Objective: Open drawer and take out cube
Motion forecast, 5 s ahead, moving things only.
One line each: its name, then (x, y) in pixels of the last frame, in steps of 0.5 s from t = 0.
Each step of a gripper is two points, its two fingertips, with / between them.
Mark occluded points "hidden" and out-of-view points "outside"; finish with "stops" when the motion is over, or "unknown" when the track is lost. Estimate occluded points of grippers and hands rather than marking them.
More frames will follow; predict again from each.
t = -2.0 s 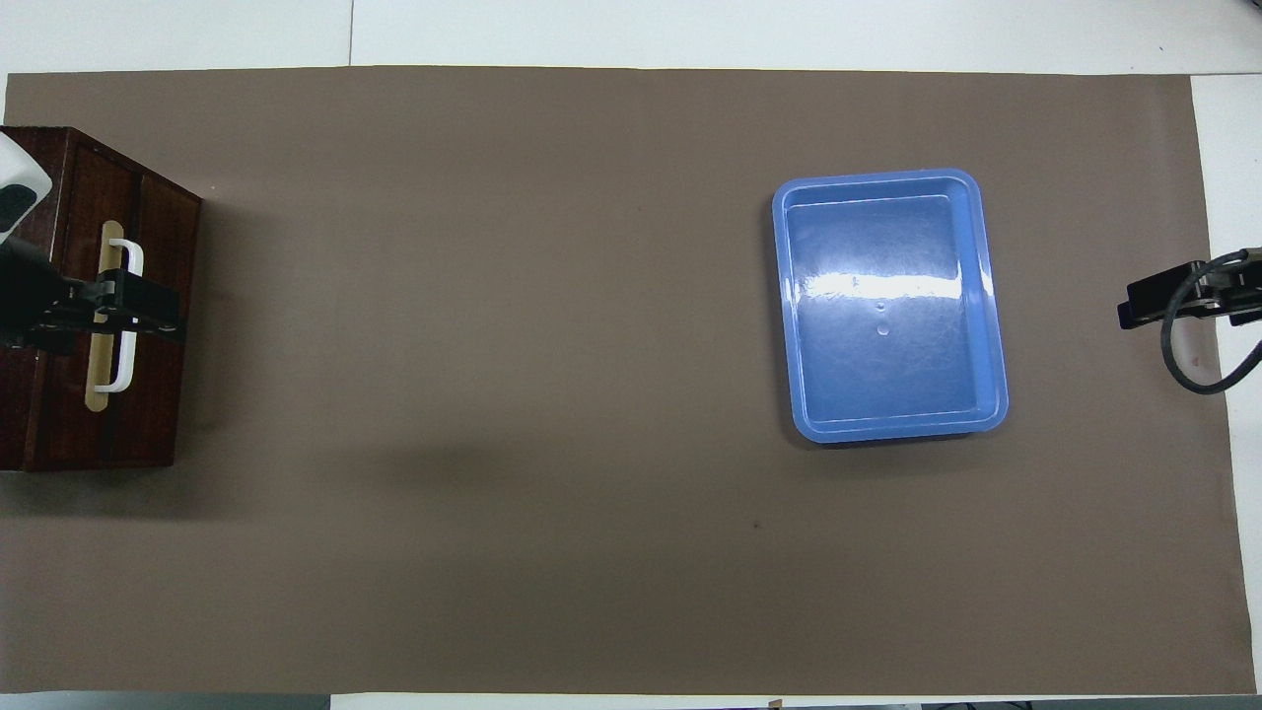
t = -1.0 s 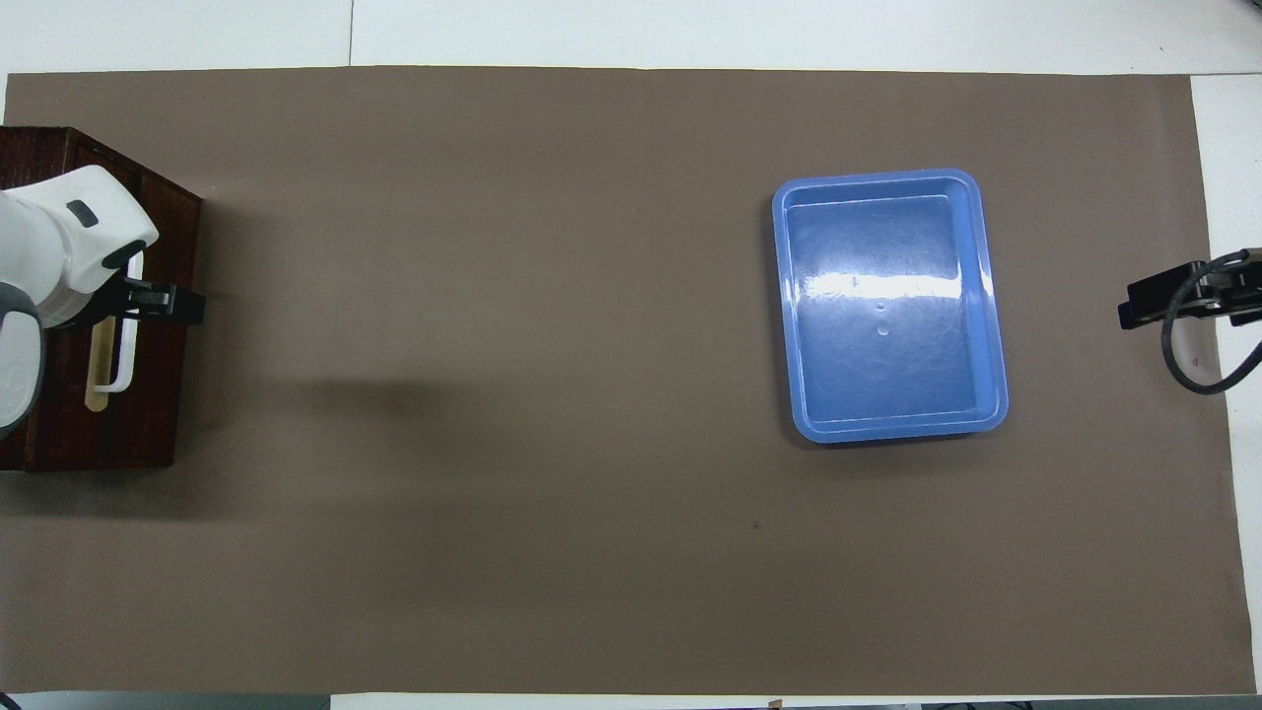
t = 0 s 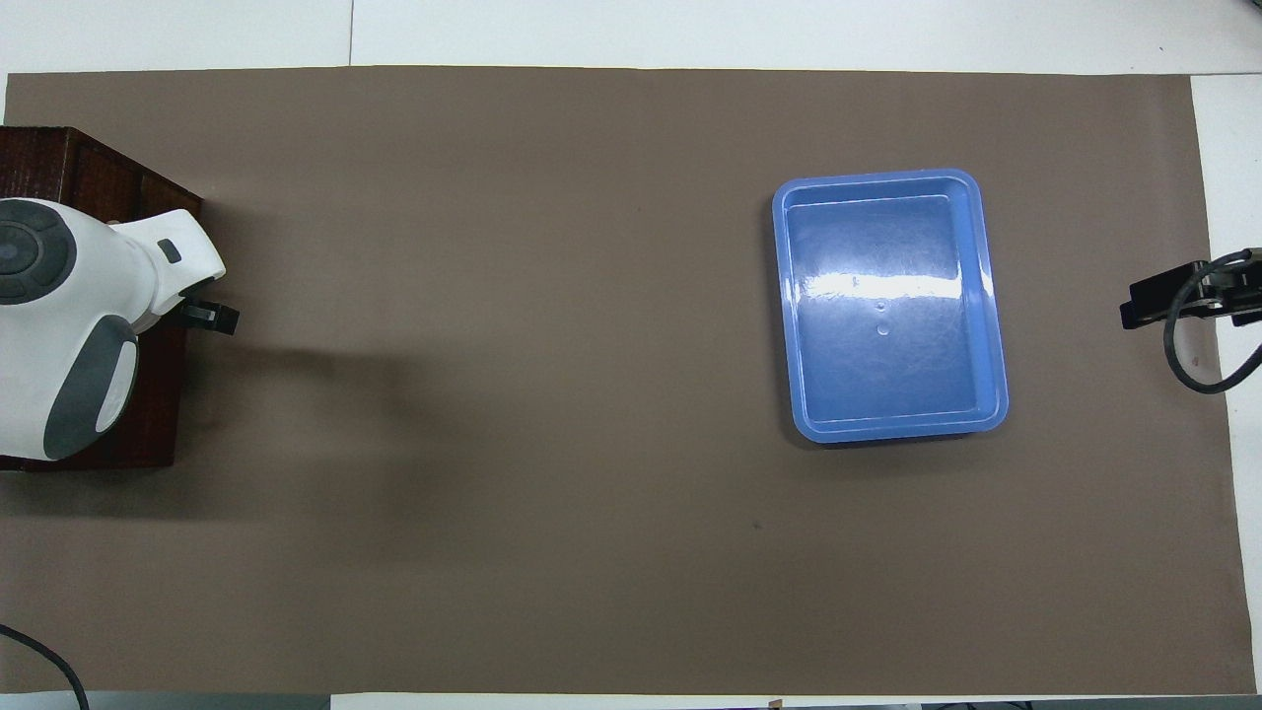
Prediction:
wooden drawer with white handle: (28, 308) (99, 304) (156, 302) stops
yellow cube: hidden hidden hidden hidden (201, 304) (202, 305) (202, 308) (172, 258) (460, 256) (621, 313) (621, 310)
robot's left gripper: (210, 319)/(122, 298) (297, 294)/(212, 290) (372, 291)/(291, 293) (297, 249)/(206, 271) (152, 231)/(91, 297) (200, 257)/(167, 331) (205, 288)/(183, 331) (240, 232)/(225, 285) (505, 241)/(517, 292) (607, 289)/(618, 336) (608, 287)/(619, 335)
robot's right gripper: (1235, 312)/(1131, 316) (1235, 312)/(1131, 316) (1238, 313)/(1134, 316) (1238, 313)/(1134, 316) (1238, 313)/(1134, 316) (1238, 313)/(1134, 316) (1238, 314)/(1134, 316) (1180, 345)/(1084, 317) (994, 380)/(938, 302) (817, 380)/(784, 298) (725, 386)/(694, 310)

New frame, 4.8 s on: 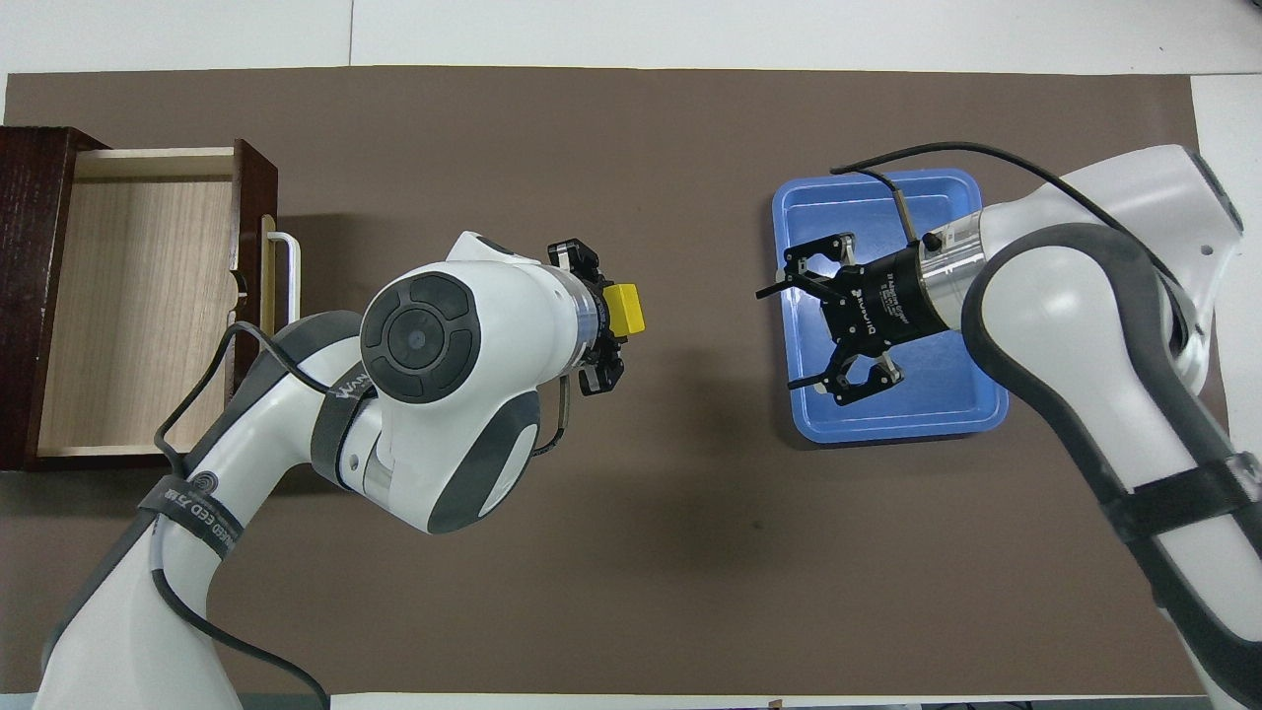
yellow cube: (619, 310) (623, 312) (622, 317) (625, 318) (630, 322) (631, 323) (630, 322) (627, 319) (627, 319) (632, 312) (744, 270)
robot's left gripper: (603, 285)/(615, 332) (609, 289)/(620, 336) (606, 295)/(618, 342) (606, 292)/(618, 339) (616, 298)/(628, 345) (616, 300)/(627, 347) (616, 300)/(627, 347) (610, 296)/(622, 343) (610, 296)/(622, 345) (580, 295)/(599, 375) (384, 247)/(401, 324)
robot's right gripper: (763, 382)/(734, 302) (699, 392)/(664, 319) (686, 369)/(659, 292) (656, 348)/(631, 270) (642, 356)/(616, 279) (646, 354)/(620, 277) (647, 354)/(622, 278) (636, 343)/(622, 299) (637, 342)/(622, 299) (647, 334)/(633, 290) (742, 291)/(735, 246)

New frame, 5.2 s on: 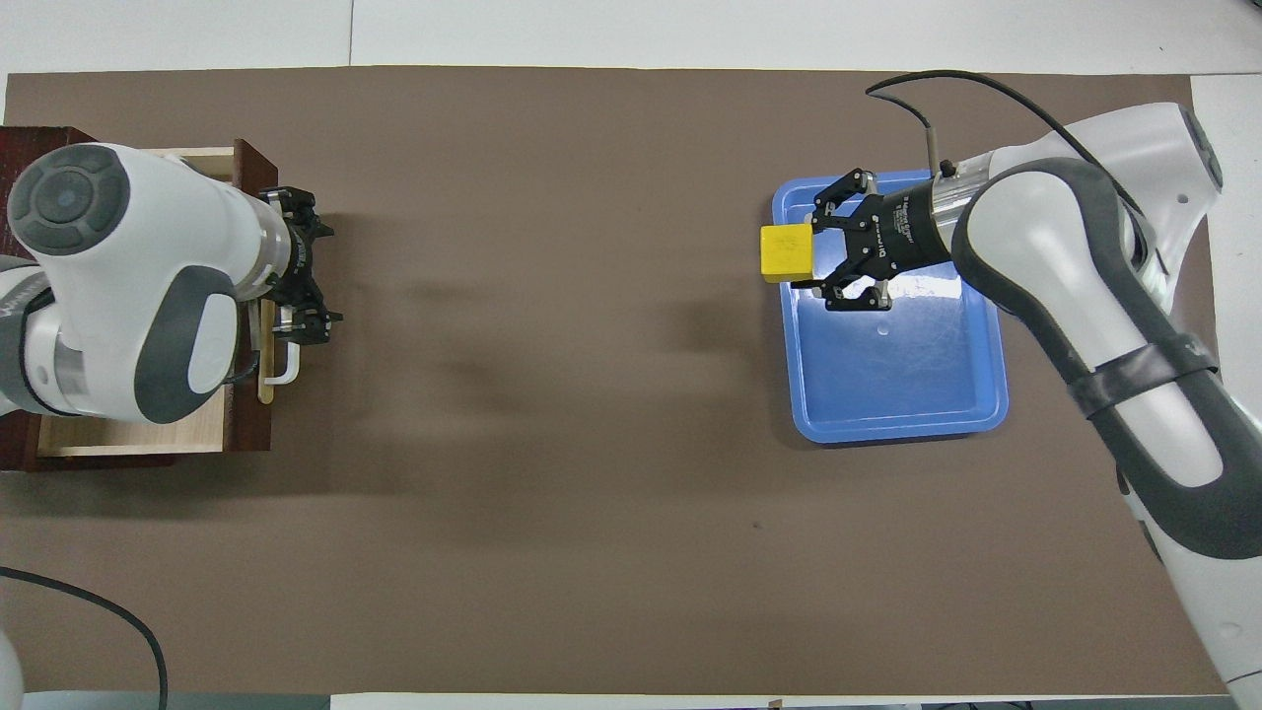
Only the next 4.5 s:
wooden drawer with white handle: (162, 302) (70, 306) (54, 306) (28, 308) stops
yellow cube: (789, 252) (858, 275) (870, 289) (889, 321) stops
robot's left gripper: (319, 234)/(328, 313) (183, 231)/(169, 310) (143, 241)/(113, 316) (163, 283)/(84, 350) (167, 355)/(65, 375) (185, 342)/(83, 353) (174, 347)/(70, 351) (184, 341)/(79, 343) (198, 320)/(98, 324) (197, 310)/(96, 314)
robot's right gripper: (792, 285)/(786, 240) (858, 304)/(851, 263) (886, 340)/(877, 302) (889, 343)/(880, 305) (907, 364)/(888, 300) (909, 361)/(890, 296) (982, 346)/(948, 275) (1113, 324)/(1031, 284) (1253, 325)/(1142, 335) (1247, 318)/(1139, 327)

